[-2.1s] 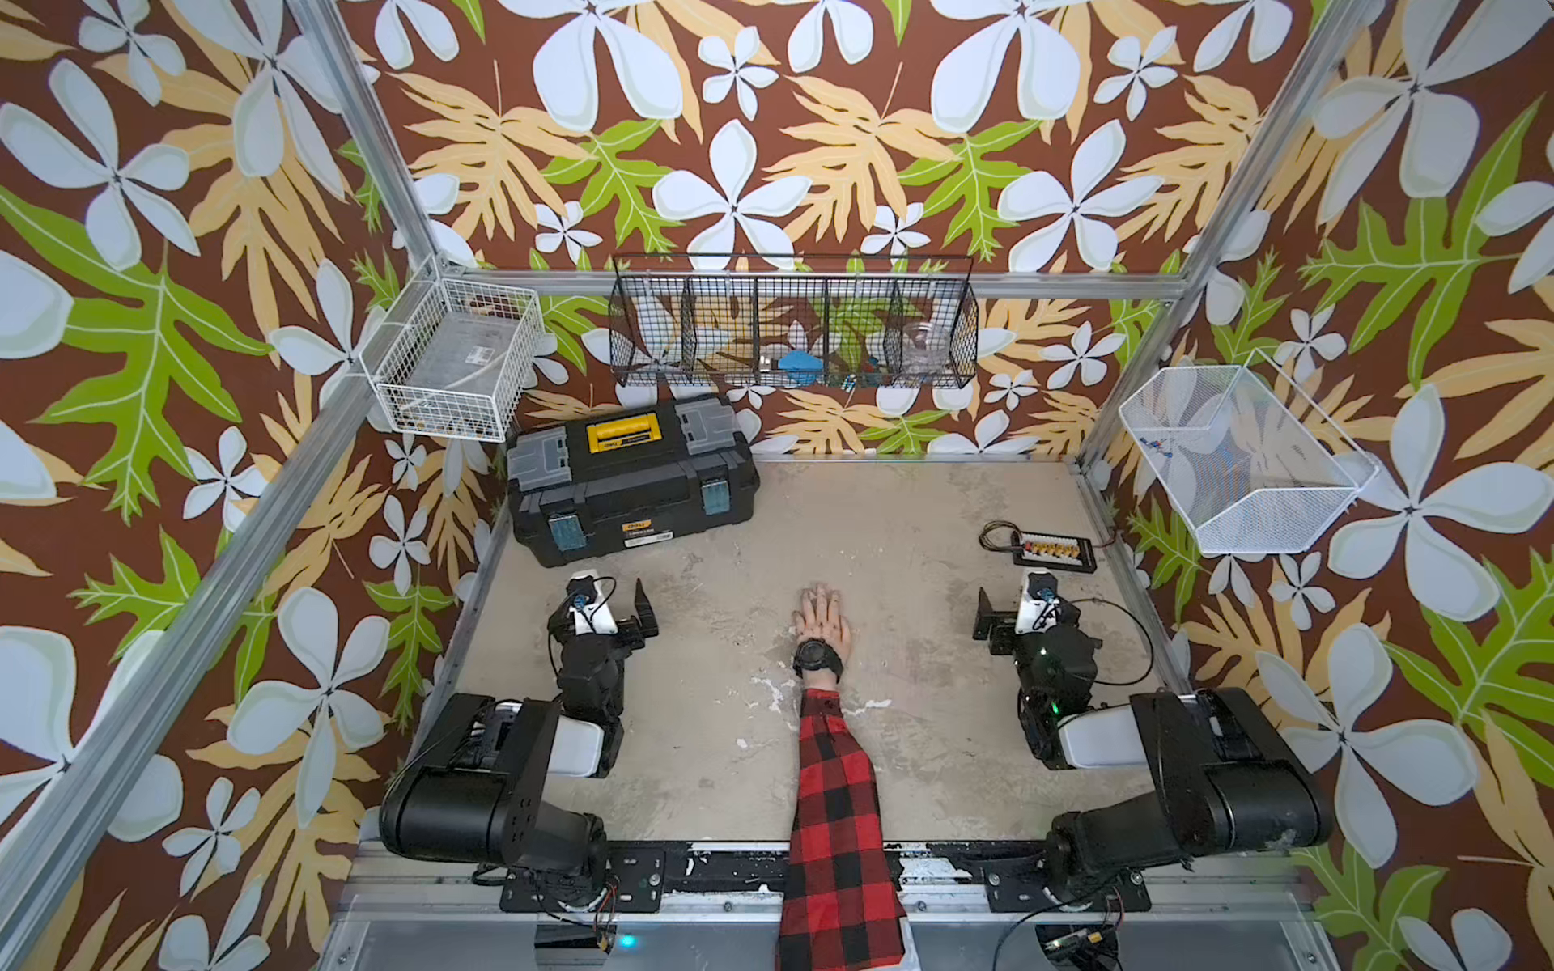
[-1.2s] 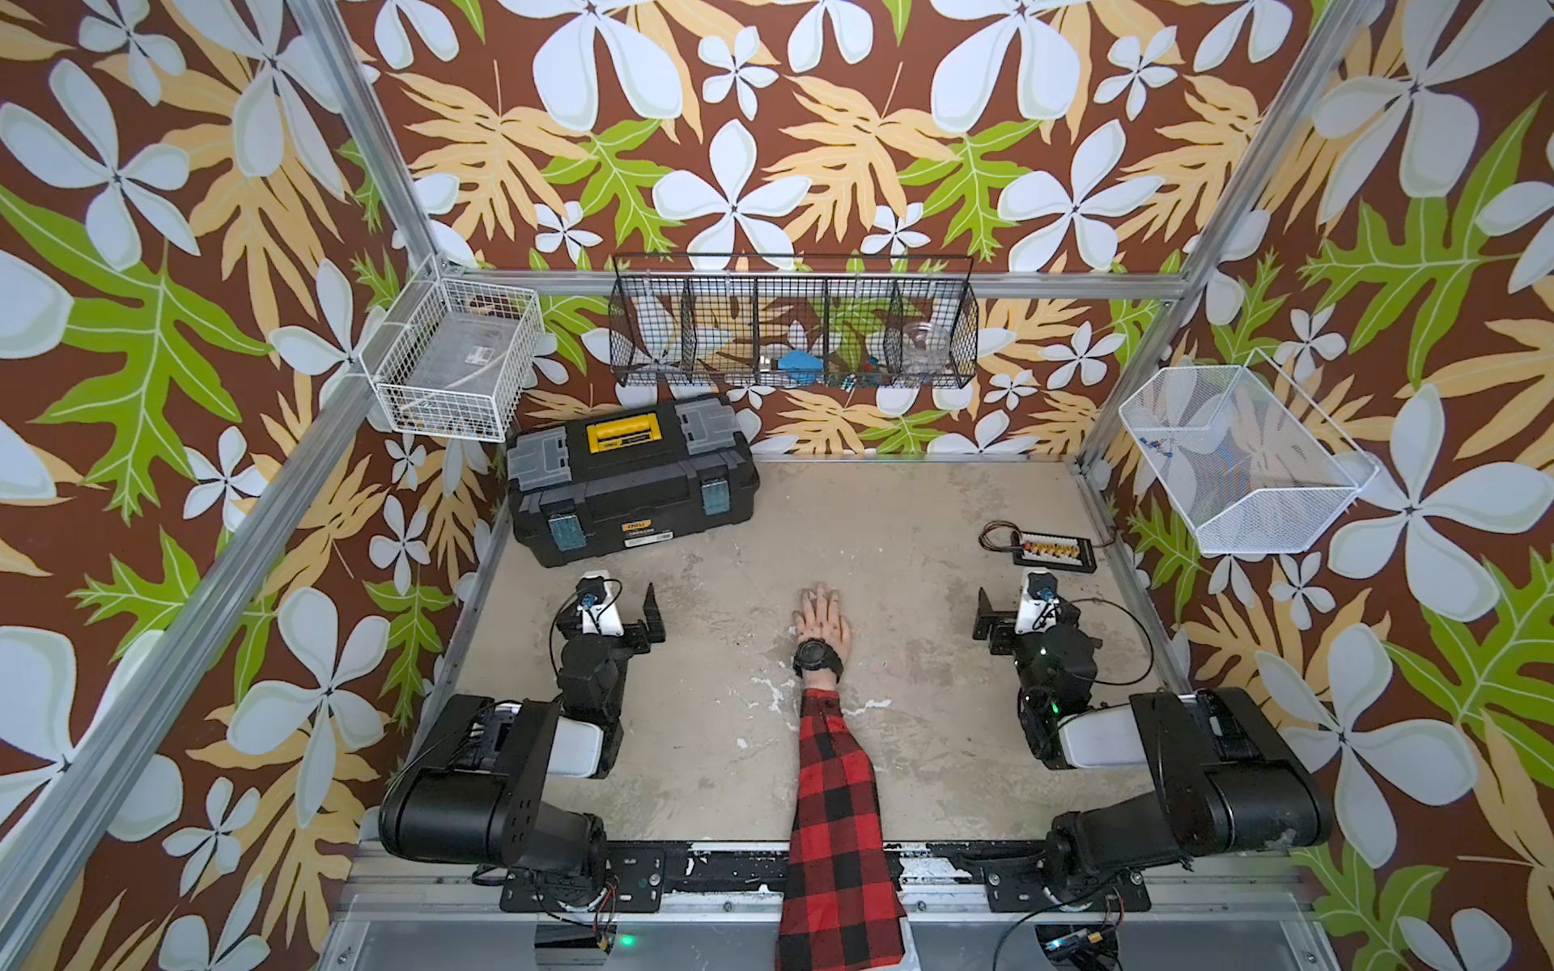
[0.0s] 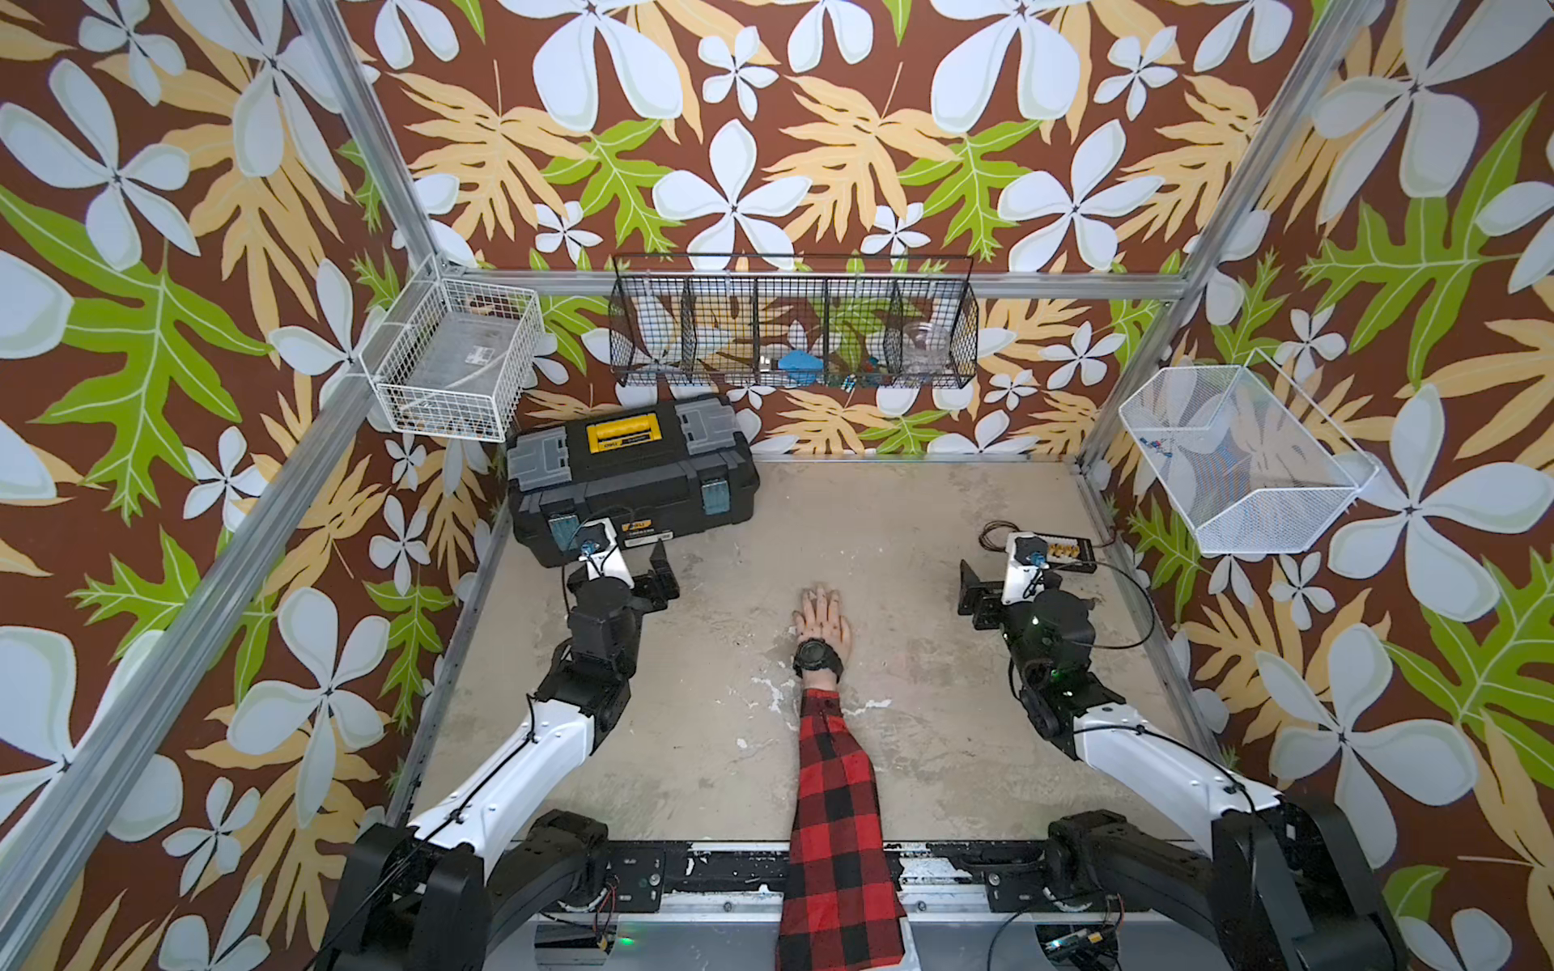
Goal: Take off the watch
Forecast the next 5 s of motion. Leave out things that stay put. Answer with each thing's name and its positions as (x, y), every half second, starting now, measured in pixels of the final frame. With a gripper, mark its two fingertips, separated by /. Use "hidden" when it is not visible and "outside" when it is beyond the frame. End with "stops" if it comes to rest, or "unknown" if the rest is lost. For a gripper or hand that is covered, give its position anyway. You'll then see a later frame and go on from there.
robot's left gripper: (603, 555)/(659, 543) (695, 585)/(740, 580) (783, 649)/(826, 649) (800, 679)/(846, 678) (801, 681)/(847, 680) (804, 676)/(848, 677) (798, 682)/(841, 684) (804, 682)/(832, 684) (811, 671)/(839, 672) stops
robot's right gripper: (963, 563)/(1019, 560) (940, 596)/(984, 594) (933, 610)/(977, 607) (929, 614)/(974, 609) (928, 616)/(973, 610) (928, 616)/(973, 610) (927, 616)/(972, 611) (922, 614)/(963, 611) (867, 639)/(895, 637) (831, 630)/(845, 637) (816, 628)/(820, 633)

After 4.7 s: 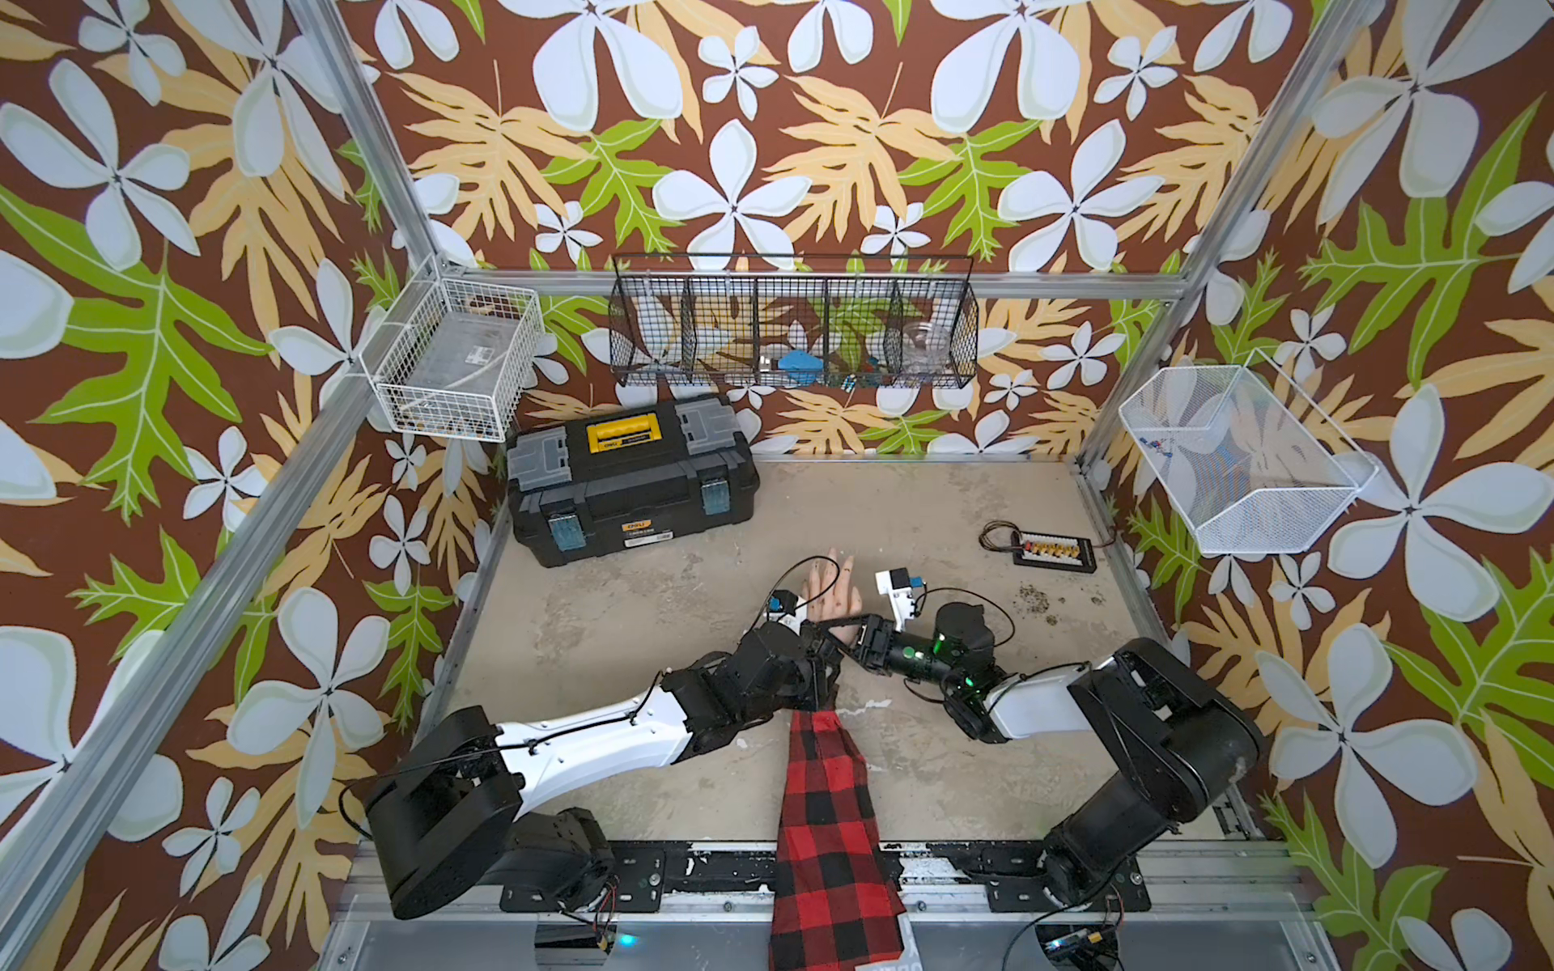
black wristwatch: (821, 660) (821, 660) (846, 674) (865, 684) (869, 682) (871, 679) (869, 677) (869, 677) (863, 679) (852, 682) (847, 682)
mannequin arm with plaid sleeve: (830, 779) (833, 779) (856, 781) (874, 782) (883, 784) (876, 780) (867, 777) (867, 777) (863, 778) (854, 779) (850, 780)
robot's left gripper: (813, 667)/(839, 669) (805, 666)/(844, 669) (776, 658)/(816, 658) (760, 665)/(798, 662) (759, 671)/(796, 668) (760, 671)/(798, 667) (791, 660)/(827, 659) (831, 642)/(861, 641) (839, 648)/(854, 647) (821, 647)/(834, 646) (822, 652)/(837, 650)
robot's right gripper: (819, 628)/(828, 636) (819, 630)/(822, 633) (842, 632)/(850, 633) (853, 647)/(865, 646) (853, 646)/(866, 642) (832, 638)/(862, 631) (864, 633)/(894, 632) (882, 654)/(903, 658) (877, 662)/(882, 663) (859, 660)/(863, 662) (875, 658)/(884, 660)

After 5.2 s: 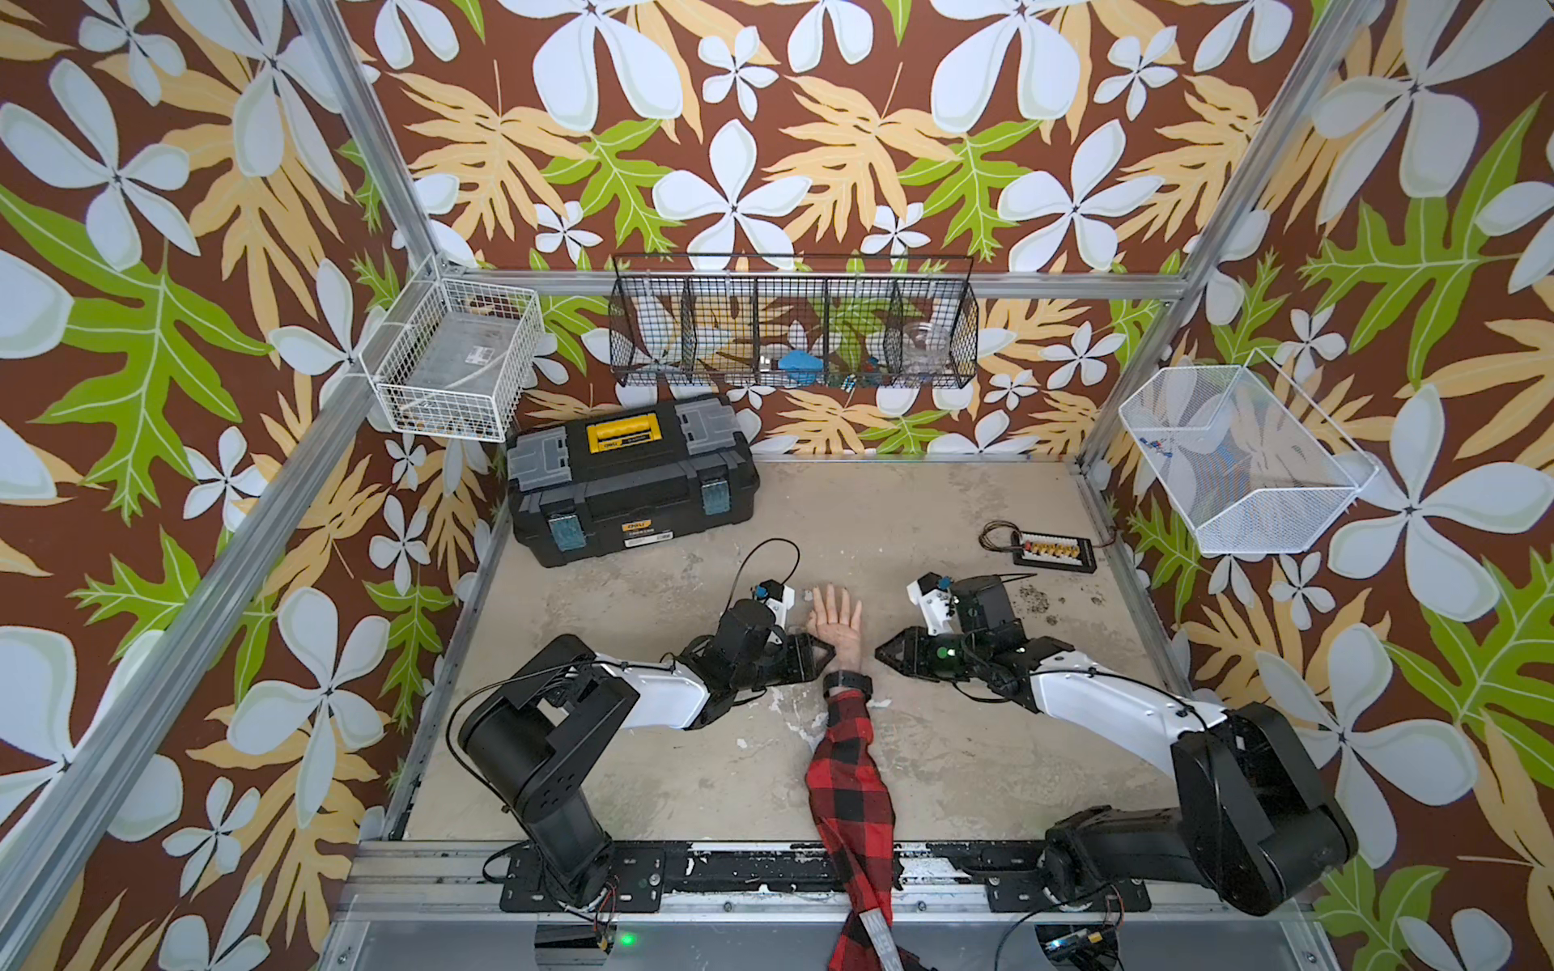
robot's left gripper: (814, 654)/(834, 651) (801, 633)/(827, 630) (801, 649)/(823, 647) (801, 653)/(823, 651) (802, 643)/(826, 645) (814, 618)/(835, 637) (854, 650)/(862, 680) (857, 661)/(861, 689) (859, 669)/(861, 685) stops
robot's right gripper: (876, 654)/(885, 656) (866, 664)/(884, 670) (862, 676)/(872, 682) (861, 674)/(869, 679) (864, 675)/(866, 676) (873, 663)/(882, 668) (906, 662)/(916, 668) (906, 669)/(916, 675) (900, 664)/(910, 670) (870, 678)/(885, 684) (869, 684)/(883, 690)

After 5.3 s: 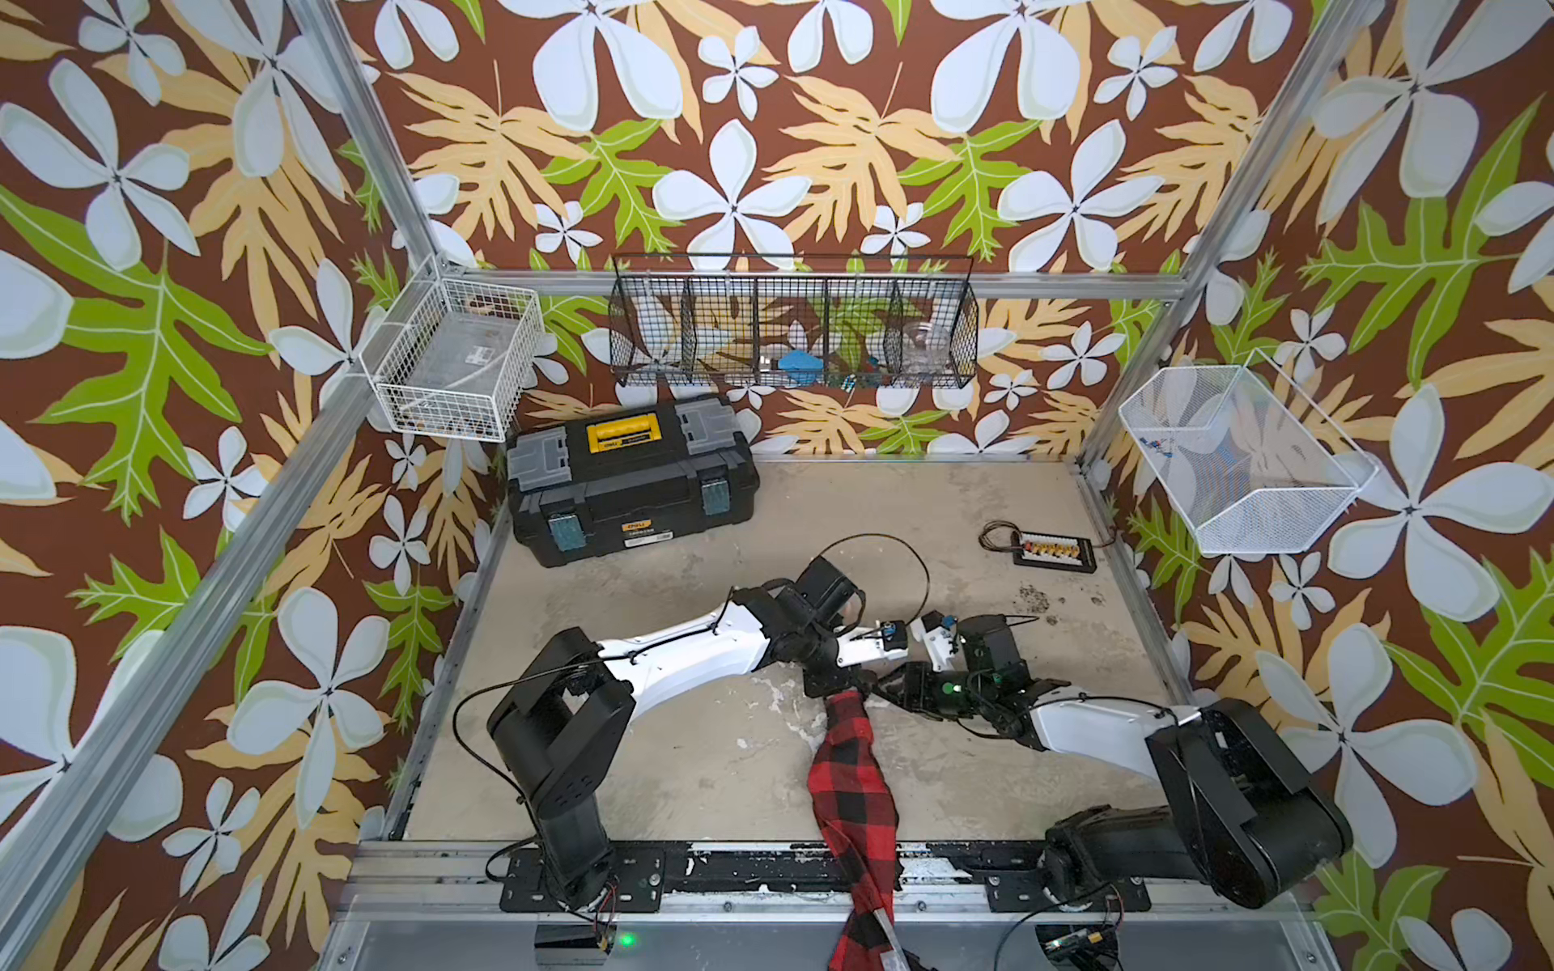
robot's left gripper: (861, 672)/(862, 684) (858, 633)/(870, 664) (866, 618)/(892, 638) (872, 645)/(905, 668) (851, 645)/(883, 667) (858, 651)/(893, 676) (851, 651)/(879, 672) (855, 655)/(866, 662) stops
robot's right gripper: (872, 688)/(887, 694) (886, 673)/(901, 679) (925, 656)/(941, 663) (937, 652)/(953, 659) (937, 651)/(953, 658) (936, 650)/(952, 656) (936, 650)/(952, 657) (936, 650)/(952, 656) (915, 665)/(928, 671) (869, 673)/(873, 675) (844, 683)/(845, 684)

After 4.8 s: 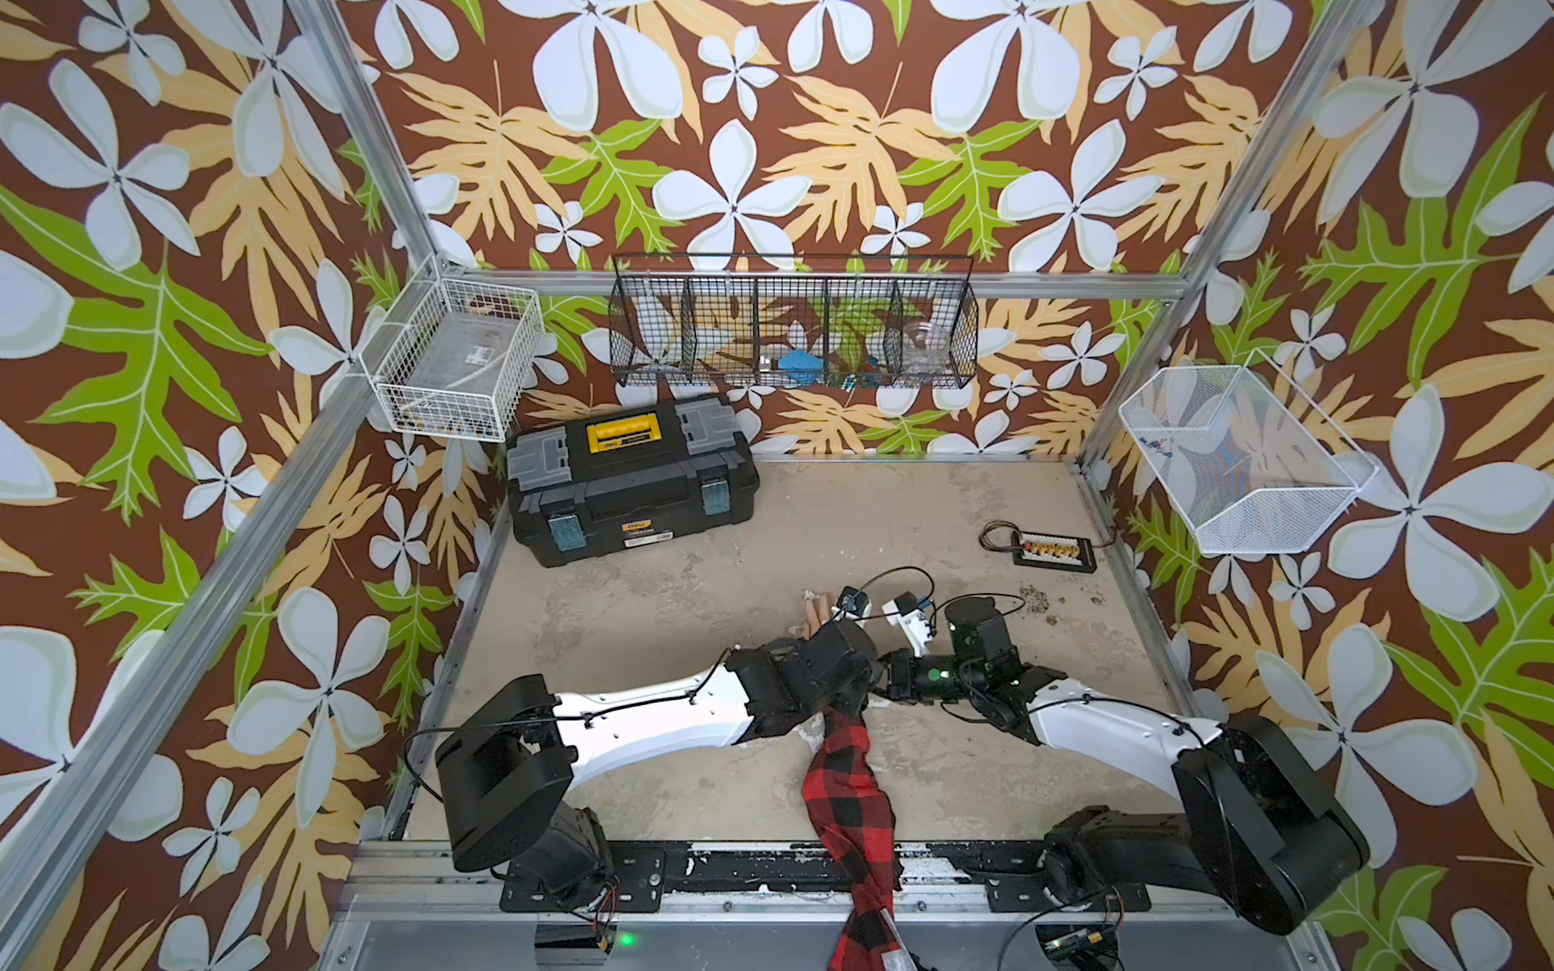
robot's left gripper: (851, 662)/(853, 663) (851, 664)/(853, 665) (840, 664)/(843, 665) (814, 676)/(816, 677) (798, 692)/(801, 693) stops

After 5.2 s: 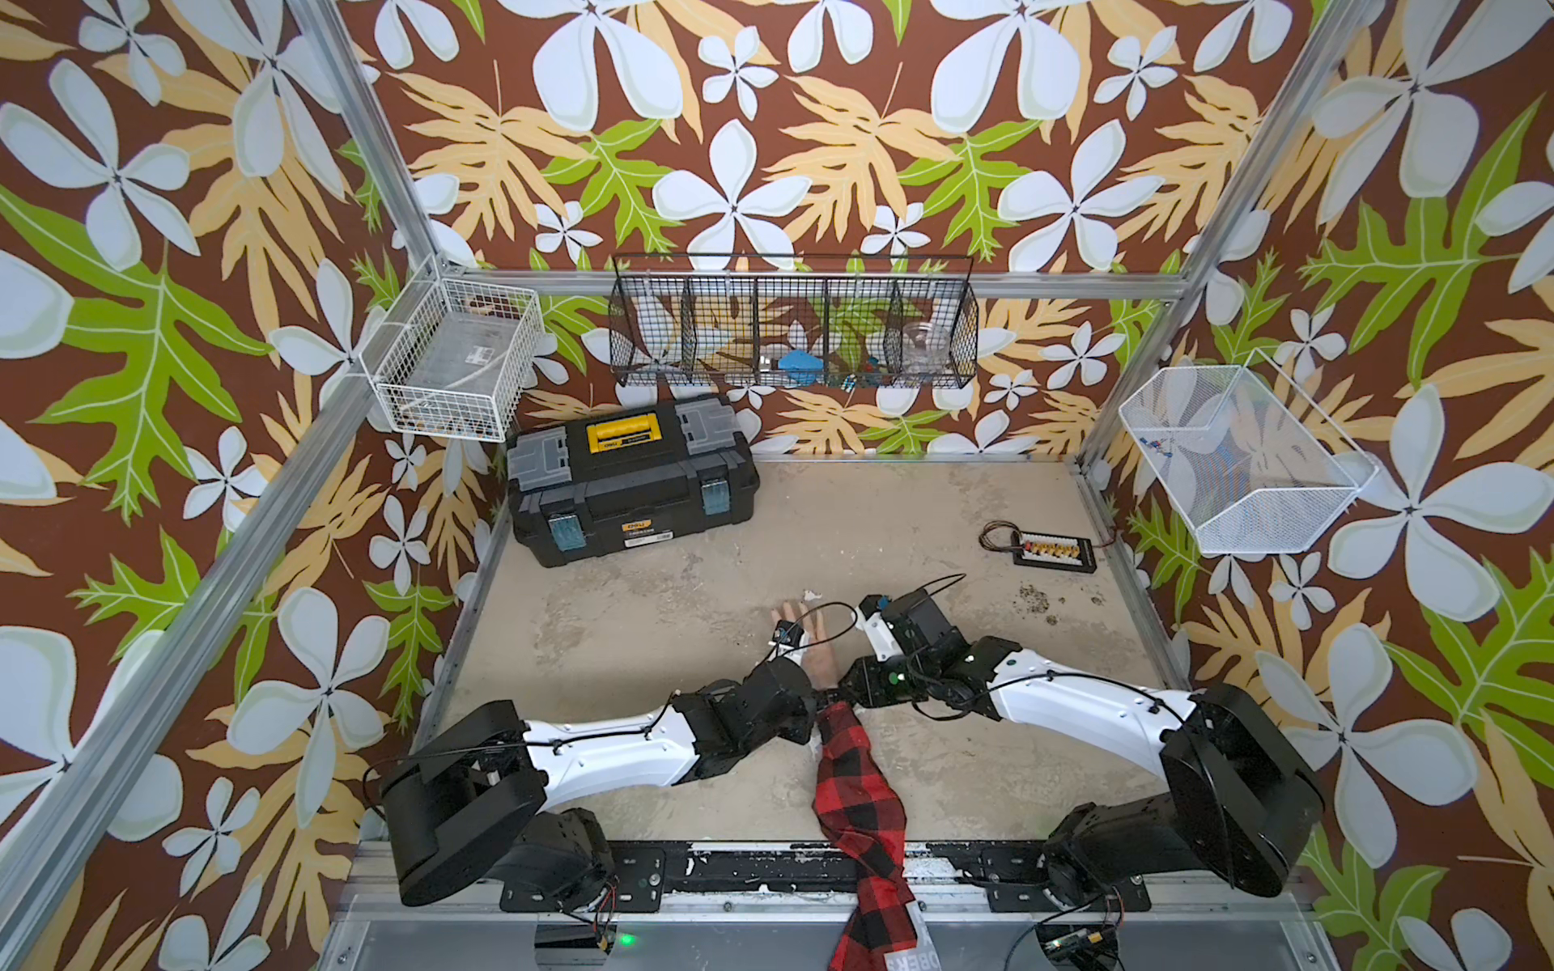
mannequin arm with plaid sleeve: (855, 787) (855, 787) (855, 787) (853, 786) (847, 784) (841, 783) (837, 781) (833, 780) stops
robot's left gripper: (806, 693)/(808, 694) (796, 652)/(827, 663) (769, 669)/(800, 679) (789, 701)/(814, 711) (796, 704)/(821, 716) (804, 691)/(821, 699) (804, 684)/(818, 692) (807, 684)/(819, 691) (811, 678)/(820, 683) (809, 682)/(810, 683) (803, 685)/(805, 686)

